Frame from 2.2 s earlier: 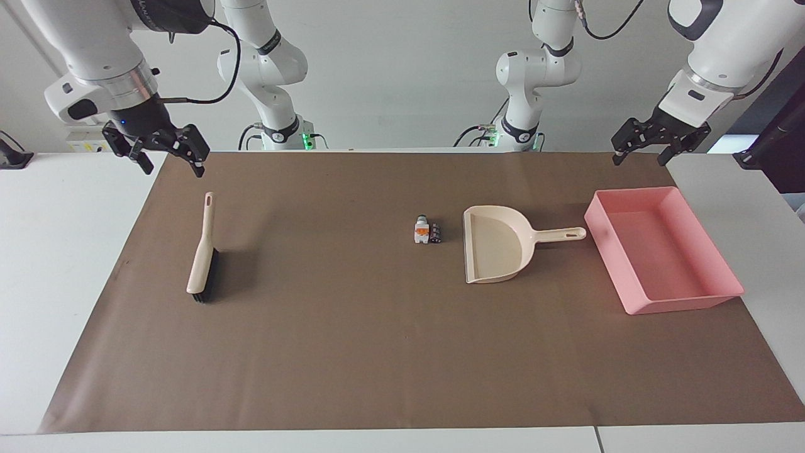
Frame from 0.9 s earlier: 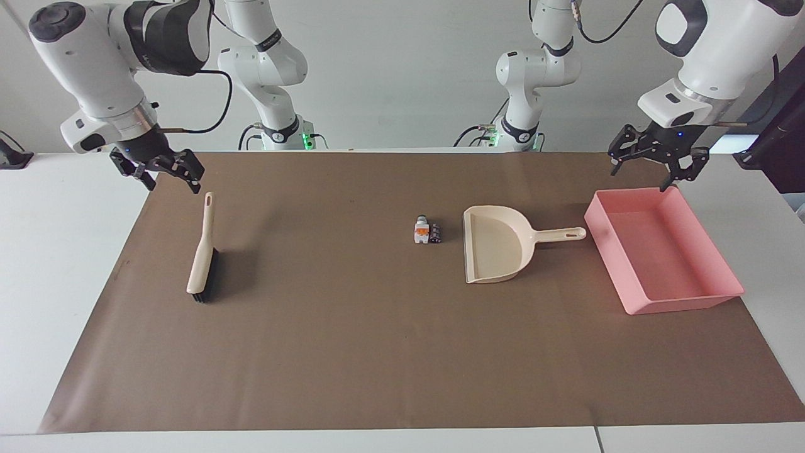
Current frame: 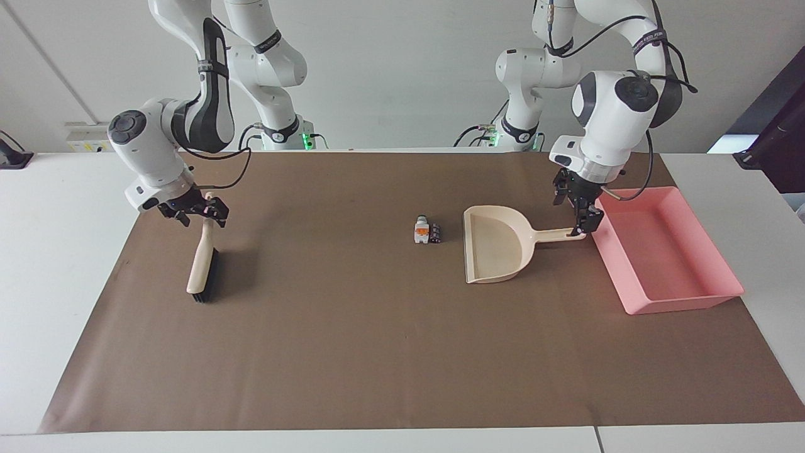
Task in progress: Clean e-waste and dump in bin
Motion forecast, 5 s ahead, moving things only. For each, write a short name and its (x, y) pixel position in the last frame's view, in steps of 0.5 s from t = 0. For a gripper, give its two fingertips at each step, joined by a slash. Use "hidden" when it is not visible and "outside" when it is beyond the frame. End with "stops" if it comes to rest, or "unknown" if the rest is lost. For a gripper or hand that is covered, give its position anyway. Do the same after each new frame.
beige hand brush with black bristles: (204, 255) (204, 255) (204, 255) (209, 254) (244, 249) (304, 241) (359, 232) (404, 231) (435, 225) (464, 216) (440, 204)
beige dustpan: (506, 242) (506, 242) (506, 242) (505, 244) (509, 245) (509, 240) (494, 232) stops
white and orange electrical switch: (421, 230) (421, 230) (421, 230) (421, 230) (421, 230) (421, 230) (421, 230) (422, 230) (449, 225) (481, 218) (487, 219)
small black electronic component: (435, 234) (435, 234) (435, 234) (435, 234) (435, 234) (435, 234) (435, 234) (435, 234) (463, 234) (498, 234) (501, 235)
robot's left gripper: (560, 207)/(577, 234) (547, 226)/(559, 253) (542, 223)/(553, 249) (541, 229)/(549, 247) (545, 236)/(549, 245) (553, 228)/(555, 238) (533, 223)/(535, 232) (525, 220)/(527, 230) (525, 219)/(527, 228) (524, 221)/(526, 230) (530, 224)/(531, 233)
robot's right gripper: (189, 225)/(222, 225) (193, 225)/(224, 225) (202, 227)/(219, 227) (209, 225)/(218, 225) (237, 218)/(246, 217) (308, 206)/(318, 206) (357, 198)/(366, 198) (399, 200)/(407, 200) (431, 190)/(439, 189) (457, 184)/(465, 182) (444, 175)/(452, 174)

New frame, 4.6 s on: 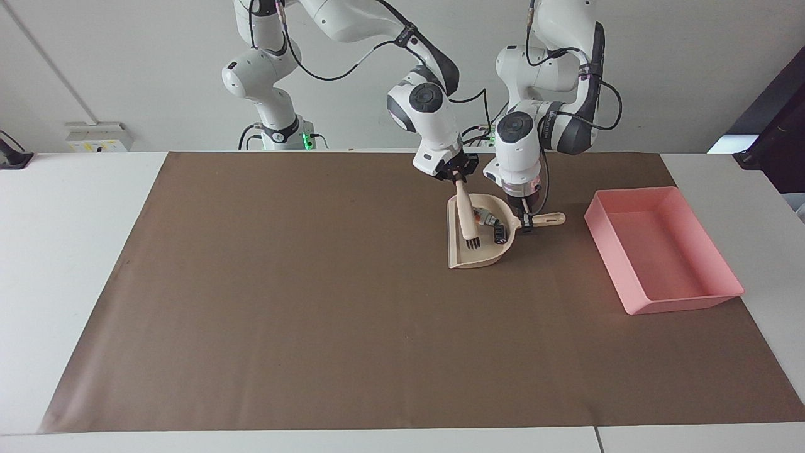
beige hand brush with black bristles: (467, 215) (433, 201) (314, 211) (229, 233) (207, 252) stops
beige dustpan: (487, 229) (493, 230) (525, 228) (599, 222) (682, 210) (702, 218) (705, 222) (716, 209) (680, 204) (598, 215) (533, 230)
white and orange electrical switch: (484, 218) (488, 219) (518, 217) (587, 209) (669, 196) (689, 201) (680, 213) (652, 238) (638, 250) stops
small black electronic component: (501, 234) (502, 235) (527, 233) (604, 226) (699, 212) (712, 219) hidden hidden hidden hidden hidden
robot's left gripper: (525, 222)/(527, 231) (531, 225)/(533, 234) (567, 224)/(569, 233) (646, 211)/(652, 221) (735, 192)/(743, 201) (759, 197)/(766, 208) (763, 199)/(770, 210) (772, 174)/(781, 185) (752, 159)/(761, 170) (641, 198)/(645, 209) (571, 223)/(572, 233)
robot's right gripper: (457, 183)/(465, 181) (429, 171)/(438, 169) (316, 175)/(326, 175) (224, 198)/(235, 198) (210, 222)/(219, 222) (213, 223)/(222, 222) (208, 223)/(217, 223) (208, 223)/(217, 223) (208, 223)/(218, 222) (193, 224)/(222, 222) (172, 225)/(211, 222)

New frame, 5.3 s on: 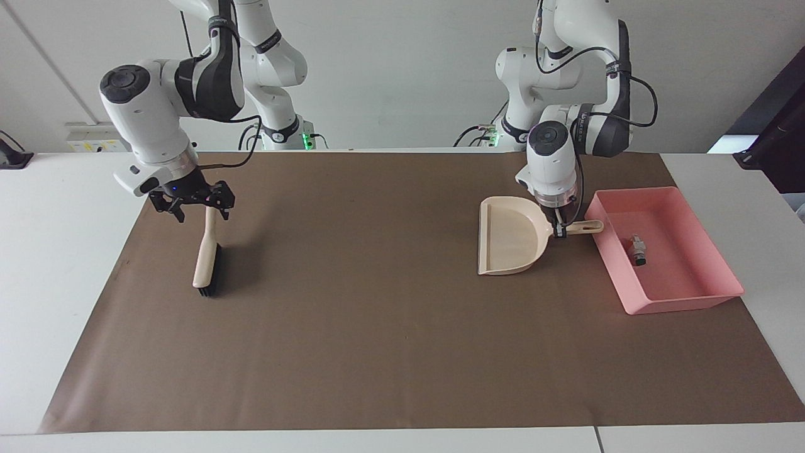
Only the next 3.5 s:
beige dustpan: (519, 234) (503, 233) stops
robot's left gripper: (561, 228)/(562, 238) (543, 229)/(544, 239) (541, 228)/(543, 239) (544, 208)/(554, 230) (555, 188)/(584, 207) (581, 193)/(618, 198) (631, 169)/(671, 168) (636, 157)/(677, 156)
robot's right gripper: (183, 219)/(224, 217) (163, 176)/(210, 178) (145, 161)/(192, 166) (140, 162)/(187, 168) (148, 160)/(193, 165) stops

